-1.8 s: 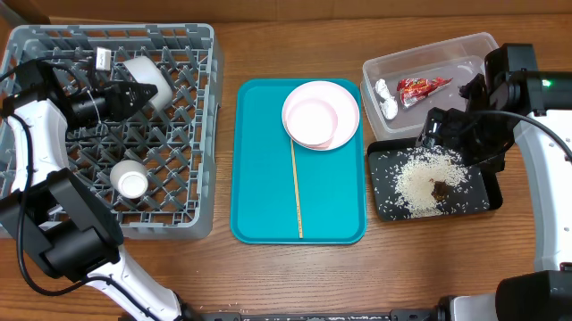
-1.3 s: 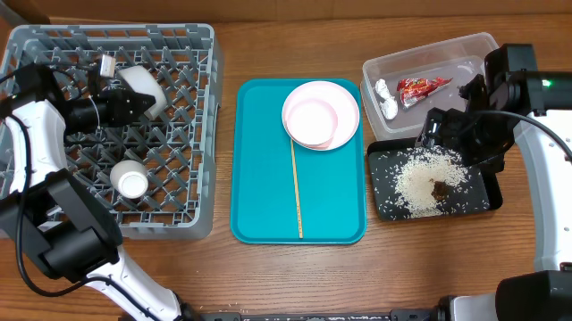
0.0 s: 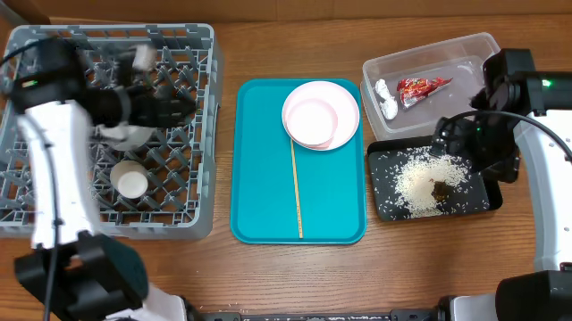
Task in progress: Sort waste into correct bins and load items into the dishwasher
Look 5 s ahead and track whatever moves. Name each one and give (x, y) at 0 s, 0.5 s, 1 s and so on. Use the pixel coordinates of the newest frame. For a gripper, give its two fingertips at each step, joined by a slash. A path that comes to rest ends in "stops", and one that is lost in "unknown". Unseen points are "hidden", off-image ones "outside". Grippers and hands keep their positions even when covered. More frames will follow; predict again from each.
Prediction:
small pink bowl: (312, 121) (312, 121) (312, 121) (313, 119) (248, 90) (212, 82) (186, 85) (173, 90) (173, 96) stops
robot's left gripper: (176, 103)/(208, 105) (292, 88)/(329, 110) (322, 139)/(339, 150) (323, 134)/(324, 134) (266, 79)/(266, 79) (211, 82)/(211, 82) (176, 90)/(177, 85) (156, 114)/(158, 99) (187, 108)/(217, 101) (262, 165)/(305, 148) (283, 210)/(322, 196)

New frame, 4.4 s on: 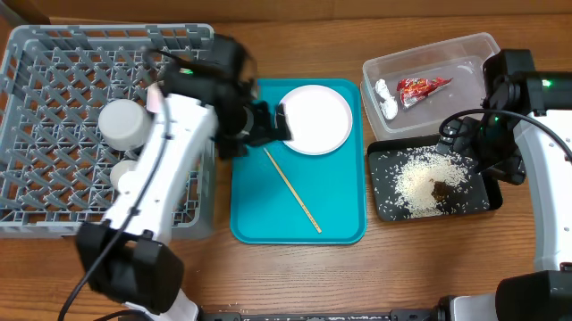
pale pink plate: (314, 119) (314, 119) (314, 119) (314, 119) (314, 119) (314, 119) (314, 119) (314, 119) (312, 120) (306, 122) (285, 134)
wooden chopstick: (292, 190) (292, 190) (295, 189) (300, 188) (279, 175) (229, 128) (199, 100) hidden hidden hidden hidden
robot's left gripper: (251, 154)/(293, 139) (283, 205)/(324, 191) (293, 211)/(315, 203) (306, 209)/(307, 209) (295, 203)/(295, 203) (248, 145)/(248, 145) (191, 130)/(192, 130) (186, 133)/(209, 131) (272, 111)/(298, 122) (308, 143)/(327, 160) (308, 161)/(309, 163)

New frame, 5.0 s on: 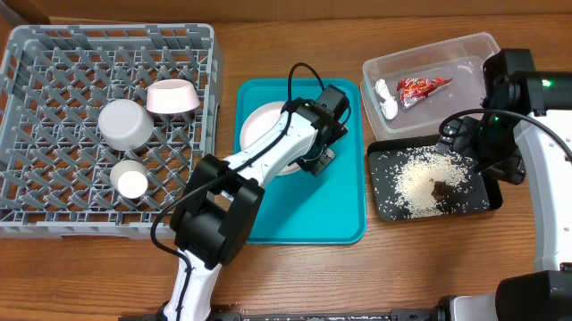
pale pink plate: (279, 138) (255, 115) (232, 91) (217, 87) (213, 90) (213, 89) (196, 87) (183, 93) (185, 96) (192, 96) (194, 122)
robot's left gripper: (308, 162)/(309, 163) (305, 160)/(305, 160) (258, 94)/(258, 94) (220, 79)/(220, 79) (209, 84)/(209, 84) (208, 78)/(208, 78) (186, 75)/(186, 75) (182, 92)/(182, 92) (186, 92)/(186, 92) (189, 90)/(189, 90) (188, 98)/(197, 95)

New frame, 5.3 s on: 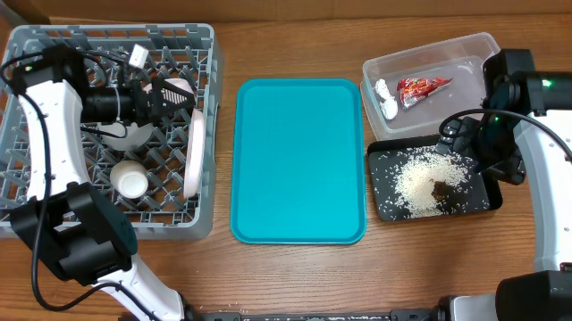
pale pink plate: (194, 153) (192, 177) stops
robot's left gripper: (177, 106)/(194, 97) (190, 90)/(225, 96) (209, 124)/(259, 126) (181, 145)/(236, 141) (154, 190)/(209, 183) (151, 215)/(203, 203) stops
robot's right gripper: (444, 156)/(494, 175) (444, 155)/(494, 174) (422, 132)/(468, 147) (423, 128)/(469, 142) (439, 153)/(489, 165) (437, 163)/(487, 175) (430, 162)/(478, 175) (425, 153)/(471, 155) (409, 179)/(459, 165) (403, 186)/(451, 174) (402, 188)/(449, 176)

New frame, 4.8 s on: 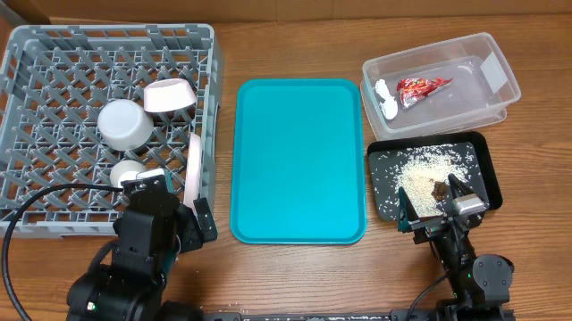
robot's left gripper: (152, 216)/(204, 203) (152, 216)/(204, 203) (152, 216)/(204, 204) (157, 176)/(206, 171) (151, 188)/(198, 182) (157, 191)/(203, 186) stops

